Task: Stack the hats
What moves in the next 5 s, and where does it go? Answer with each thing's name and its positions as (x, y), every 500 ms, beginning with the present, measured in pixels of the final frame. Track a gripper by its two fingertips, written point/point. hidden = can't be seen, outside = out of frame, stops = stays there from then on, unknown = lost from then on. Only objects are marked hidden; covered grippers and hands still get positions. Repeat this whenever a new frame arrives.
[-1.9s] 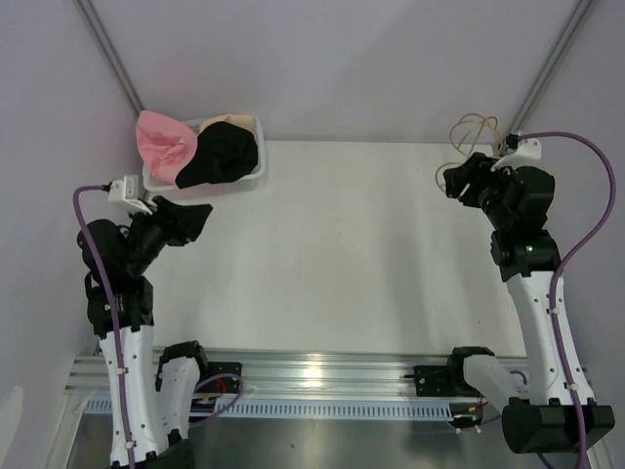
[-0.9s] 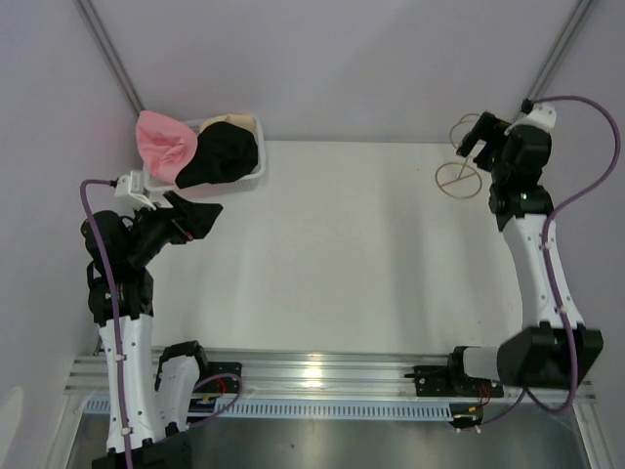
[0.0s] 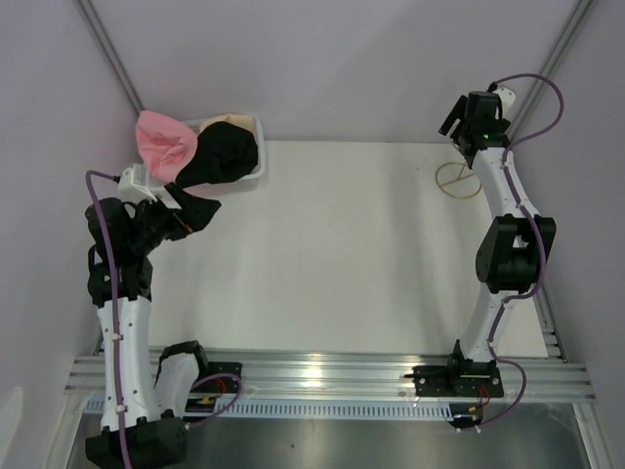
gold wire hat stand: (468, 156) (457, 146) (384, 179) (330, 242) (335, 248) stops
black bucket hat: (221, 156) (221, 156) (221, 156) (221, 156) (221, 156) (221, 156) (221, 156) (218, 158) (217, 159) (218, 156) (241, 163)
robot's left gripper: (194, 211)/(217, 202) (191, 211)/(214, 200) (184, 210)/(206, 198) (177, 209)/(199, 198) (173, 209)/(196, 196) (169, 140)/(197, 121) (220, 162)/(244, 156) (197, 165)/(228, 159) (182, 158)/(215, 151) (202, 178)/(202, 178) (232, 137)/(232, 137)
robot's right gripper: (451, 129)/(478, 143) (466, 133)/(466, 133) (382, 168)/(382, 168) (343, 229)/(343, 229) (325, 257)/(356, 244) (384, 124)/(422, 117) (407, 146)/(437, 152) (402, 144)/(430, 151) (397, 145)/(424, 152) (395, 145)/(422, 153) (369, 145)/(396, 146)

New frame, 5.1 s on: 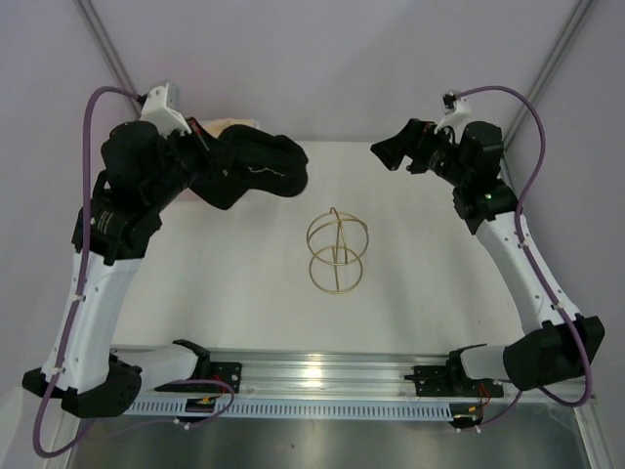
black bucket hat: (250, 166) (281, 180) (325, 183) (329, 204) (339, 197) (331, 231) (334, 246) (345, 253) stops
robot's left gripper: (239, 147)/(239, 147) (277, 155)/(277, 155) (328, 169)/(328, 169) (319, 199)/(319, 199) (339, 174)/(339, 174) (329, 211)/(329, 211) (306, 244)/(306, 244) (278, 251)/(311, 252) (231, 240)/(264, 231) (209, 217)/(238, 197) (190, 199)/(217, 176)
robot's right gripper: (373, 146)/(398, 146) (380, 189)/(403, 186) (399, 191)/(427, 194) (397, 194)/(426, 197) (397, 202)/(427, 200) (404, 203)/(435, 203) (395, 206)/(425, 206) (388, 226)/(414, 235) (387, 225)/(396, 234) (390, 245)/(390, 245) (393, 250)/(393, 250)

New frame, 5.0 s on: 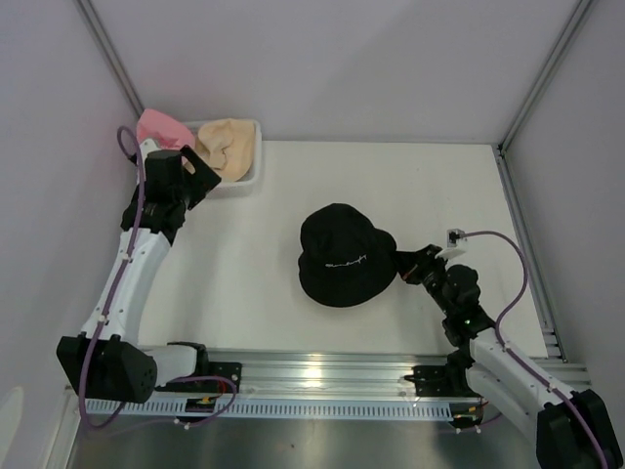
beige bucket hat: (218, 152) (218, 152) (218, 152) (218, 152) (218, 152) (218, 152) (218, 152) (218, 152) (218, 152) (218, 151) (265, 161)
robot's left gripper: (189, 198)/(215, 174) (243, 245)/(266, 228) (286, 277)/(301, 264) (308, 273)/(308, 272) (301, 270)/(301, 270) (290, 272)/(304, 268) (191, 167)/(220, 146) (198, 141)/(228, 130) (202, 149)/(227, 140) (213, 148)/(213, 148) (234, 87)/(234, 87)
robot's right gripper: (391, 252)/(391, 252) (387, 259)/(388, 259) (390, 257)/(391, 257) (389, 258)/(389, 258) (389, 260)/(389, 260) (377, 261)/(395, 263) (443, 175)/(476, 190) (424, 177)/(453, 189) (415, 180)/(444, 191) (409, 167)/(438, 177) (393, 141)/(414, 148)

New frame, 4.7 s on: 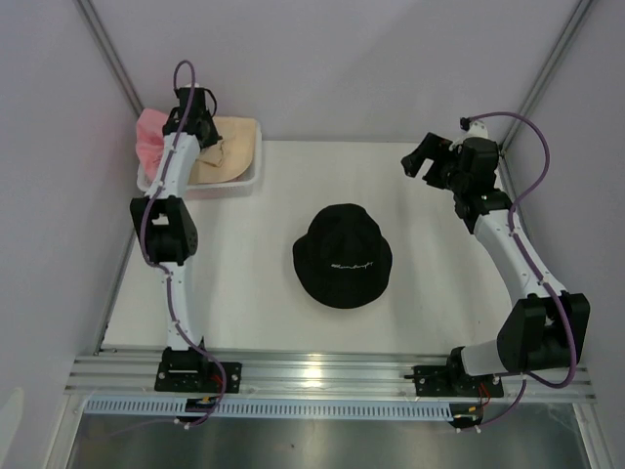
beige bucket hat: (219, 150) (289, 166) (355, 183) (349, 227) (346, 241) (347, 246) stops
robot's left gripper: (212, 141)/(212, 141) (264, 83)/(264, 83) (334, 168)/(334, 168) (339, 211)/(339, 211) (343, 236)/(343, 236) (327, 228)/(356, 242) (244, 217)/(273, 202) (269, 239)/(287, 224) (278, 249)/(291, 233) (289, 252)/(295, 239) (297, 249)/(297, 249)
robot's right gripper: (404, 160)/(433, 169) (386, 139)/(403, 143) (422, 178)/(435, 170) (415, 203)/(435, 212) (403, 229)/(419, 242) (397, 229)/(412, 244) (397, 219)/(407, 235) (399, 229)/(400, 234) (396, 234)/(396, 234) (401, 236)/(401, 236) (401, 241)/(401, 241)

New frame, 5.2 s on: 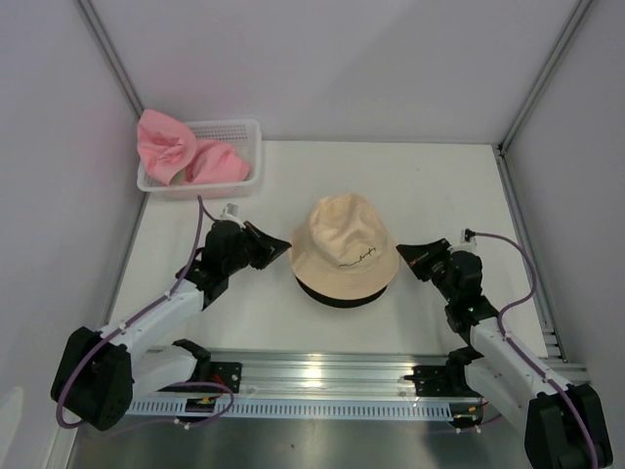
pink bucket hat: (165, 147) (165, 147) (165, 147) (165, 147) (165, 147) (166, 148) (169, 147) (182, 142) (281, 82) (351, 158) (354, 174)
robot's left gripper: (288, 244)/(288, 244) (296, 256)/(296, 256) (275, 262)/(289, 254) (181, 149)/(212, 128) (166, 165)/(196, 156) (155, 147)/(185, 142) (165, 150)/(184, 148) (181, 134)/(181, 134) (265, 83)/(265, 83) (333, 157)/(333, 157) (341, 174)/(341, 174)
robot's right gripper: (399, 246)/(399, 246) (394, 262)/(394, 262) (390, 258)/(406, 270) (426, 177)/(453, 192) (409, 183)/(435, 197) (405, 177)/(431, 191) (400, 168)/(426, 182) (392, 158)/(416, 171) (374, 128)/(389, 136) (400, 158)/(412, 154) (388, 176)/(406, 183)

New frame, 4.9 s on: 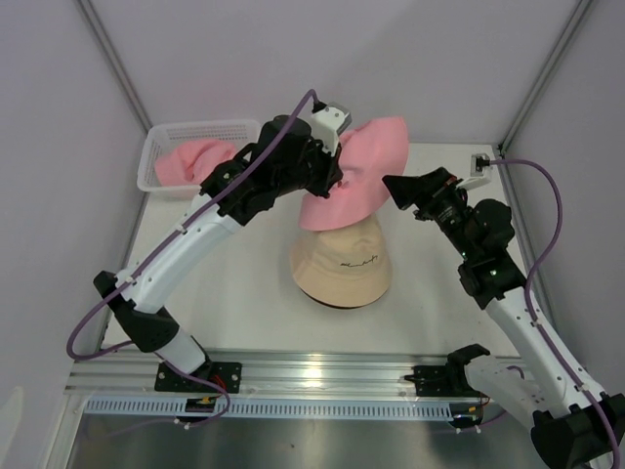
pink bucket hat: (355, 175) (351, 172) (343, 171) (319, 184) (301, 196) (337, 208) (352, 231) (350, 234) (350, 234) (348, 240) (345, 249)
robot's left gripper: (341, 174)/(341, 174) (343, 178)/(343, 178) (242, 173)/(279, 169) (179, 197)/(212, 180) (187, 208)/(218, 189) (217, 215)/(243, 197) (256, 216)/(276, 203) (286, 226)/(303, 214) (304, 227)/(305, 227) (282, 227)/(282, 227) (287, 250)/(287, 250)
robot's right gripper: (386, 176)/(404, 183) (377, 181)/(382, 183) (363, 164)/(363, 164) (308, 163)/(308, 163) (329, 193)/(329, 193) (374, 226)/(374, 226) (393, 244)/(393, 244) (390, 249)/(390, 249) (390, 249)/(390, 249) (395, 247)/(395, 247) (390, 261)/(390, 261)

